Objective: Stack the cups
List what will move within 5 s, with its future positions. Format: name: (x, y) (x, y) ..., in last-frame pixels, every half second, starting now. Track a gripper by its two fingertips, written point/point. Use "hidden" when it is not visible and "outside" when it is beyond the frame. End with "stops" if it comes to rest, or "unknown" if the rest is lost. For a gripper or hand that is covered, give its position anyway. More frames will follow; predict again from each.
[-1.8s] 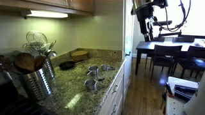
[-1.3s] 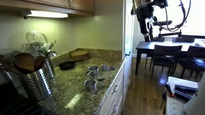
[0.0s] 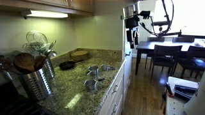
gripper: (136, 44)/(132, 48) (130, 45)/(126, 49) (130, 45)/(126, 50) (125, 49)/(121, 54) (122, 54)/(118, 59) (119, 57)/(116, 63) (117, 59)/(115, 65) (115, 62)/(112, 67) (113, 64)/(111, 70) stops

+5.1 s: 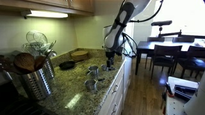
small steel measuring cup: (107, 68) (107, 68) (107, 68) (107, 68) (107, 68) (107, 67) (107, 67) (105, 65) (104, 63) (103, 62) (102, 62)
gripper: (112, 64)/(110, 70) (113, 64)/(110, 70) (113, 65)/(110, 70) (112, 67)/(111, 70) (111, 68)/(111, 69) (111, 68)/(111, 69) (111, 67)/(110, 69) (110, 65)/(109, 67) (108, 64)/(107, 66) stops

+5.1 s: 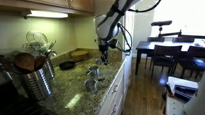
small steel measuring cup: (101, 62) (97, 66) (96, 70) (95, 73) (94, 77) (94, 79) (94, 80) (93, 80) (92, 81) stops
gripper: (106, 63)/(106, 64) (102, 66)/(102, 68) (101, 69)/(101, 71) (101, 72)/(101, 74) (100, 75)/(101, 77) (101, 77)/(101, 79) (101, 78)/(102, 80) (100, 77)/(100, 79) (98, 78)/(99, 80) (97, 76)/(98, 81) (97, 74)/(98, 80)

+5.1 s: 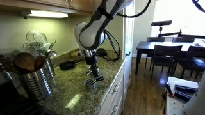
small steel measuring cup: (93, 82) (93, 82) (93, 82) (93, 82) (93, 82) (92, 81) (92, 80) (92, 79) (92, 78) (91, 77) (91, 76)
medium steel measuring cup: (92, 84) (92, 84) (92, 84) (92, 84) (92, 84) (92, 83) (92, 81) (92, 80) (91, 80) (91, 79) (91, 78)
gripper: (97, 74)/(98, 80) (97, 74)/(99, 80) (98, 75)/(99, 82) (99, 76)/(100, 82) (100, 77)/(100, 83) (100, 79)/(101, 84) (100, 81)/(101, 83) (100, 82)/(100, 82) (100, 81)/(100, 82) (99, 79)/(99, 80) (99, 79)/(99, 79)

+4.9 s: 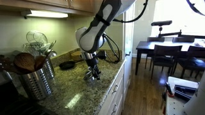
small steel measuring cup: (91, 76) (90, 76) (90, 75) (91, 74) (91, 73) (92, 72) (93, 71) (94, 69) (95, 66) (96, 64) (96, 62)
medium steel measuring cup: (91, 78) (90, 77) (90, 77) (91, 76) (91, 75) (92, 73) (93, 72) (94, 70) (95, 68) (96, 65) (96, 64)
gripper: (99, 79)/(99, 80) (98, 78)/(98, 79) (98, 78)/(98, 78) (98, 77)/(98, 78) (98, 76)/(98, 76) (99, 74)/(98, 74) (99, 74)/(99, 74) (100, 70)/(100, 71) (100, 68)/(100, 69) (102, 66)/(102, 66) (102, 64)/(101, 64)

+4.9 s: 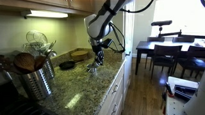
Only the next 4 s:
small steel measuring cup: (96, 63) (96, 62) (95, 61) (95, 62) (94, 63) (93, 64) (92, 65) stops
medium steel measuring cup: (96, 64) (96, 63) (95, 62) (95, 63) (94, 64) (93, 65) (92, 66) (93, 68) (93, 68)
gripper: (102, 64)/(102, 65) (101, 63)/(101, 63) (101, 62)/(101, 63) (100, 64)/(100, 64) (99, 64)/(98, 64) (97, 65)/(97, 66) (97, 66)/(96, 67) (97, 64)/(94, 67) (98, 62)/(93, 67)

